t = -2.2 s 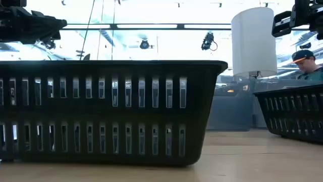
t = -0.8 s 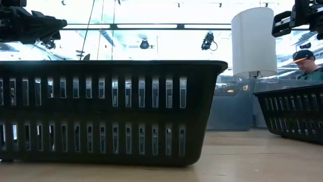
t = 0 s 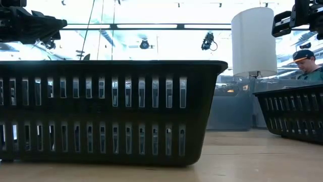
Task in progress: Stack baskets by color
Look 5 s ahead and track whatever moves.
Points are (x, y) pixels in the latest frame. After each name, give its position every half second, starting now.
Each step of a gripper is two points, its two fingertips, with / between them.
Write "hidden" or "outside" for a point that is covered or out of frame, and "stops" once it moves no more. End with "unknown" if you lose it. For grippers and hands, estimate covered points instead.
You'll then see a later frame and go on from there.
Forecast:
robot's right gripper: outside outside (249, 27)/(248, 34) (247, 13)/(244, 21) (227, 45)/(228, 50) (211, 52)/(213, 56) (183, 57)/(185, 60) (158, 61)/(161, 63) (136, 68)/(140, 70) (126, 88)/(131, 89) (127, 92)/(131, 93)

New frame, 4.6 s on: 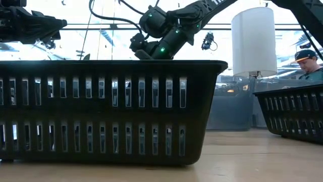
robot's right gripper: (126, 88)/(131, 89) (127, 92)/(131, 94) (127, 92)/(131, 93) (134, 89)/(136, 90) (145, 98)/(147, 98) (147, 98)/(147, 98) (148, 88)/(148, 87) (150, 71)/(150, 71) (158, 53)/(158, 53) (179, 48)/(179, 48) (204, 49)/(204, 49)

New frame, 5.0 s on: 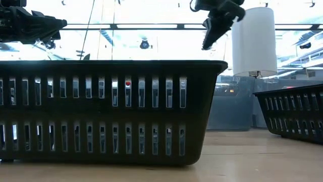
robot's right gripper: (204, 49)/(204, 49) (207, 54)/(207, 54) (207, 56)/(207, 56) (207, 57)/(206, 57) (204, 56)/(204, 56) (204, 55)/(203, 55) (204, 57)/(203, 57) (204, 57)/(203, 57) (203, 57)/(202, 57) (204, 64)/(203, 64) (205, 71)/(205, 71)

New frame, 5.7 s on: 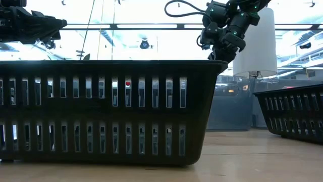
robot's right gripper: (209, 77)/(208, 77) (199, 61)/(198, 64) (166, 27)/(167, 32) (180, 38)/(180, 43) (171, 49)/(171, 54) (176, 36)/(175, 44) (190, 33)/(188, 44) (203, 43)/(198, 51) (215, 44)/(206, 54) (209, 45)/(201, 55) (208, 77)/(201, 84)

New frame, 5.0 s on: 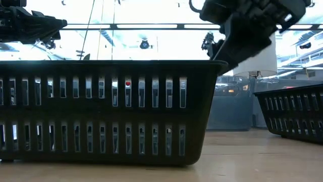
clear plastic bin: (210, 103) (210, 103) (211, 103) (213, 103) (214, 103) (214, 103) (215, 103) (219, 90) (226, 57) (241, 27) (277, 43)
robot's right gripper: (208, 77)/(201, 84) (220, 101)/(212, 103) (218, 102)/(214, 103) (222, 104)/(222, 104) (216, 86)/(212, 88) (210, 73)/(204, 79) (223, 103)/(215, 106) (224, 106)/(224, 106) (222, 63)/(222, 63) (260, 15)/(260, 15) (304, 32)/(304, 32)

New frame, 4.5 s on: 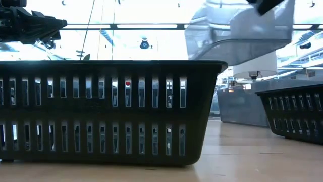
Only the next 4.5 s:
clear plastic bin: (241, 27) (277, 43) (278, 72) (277, 86) (277, 93) stops
robot's right gripper: (260, 15)/(260, 15) (304, 32)/(304, 32) (314, 65)/(313, 65) (315, 74)/(309, 74) (273, 33)/(264, 36) (229, 32)/(225, 38) (276, 48)/(269, 54) outside outside outside

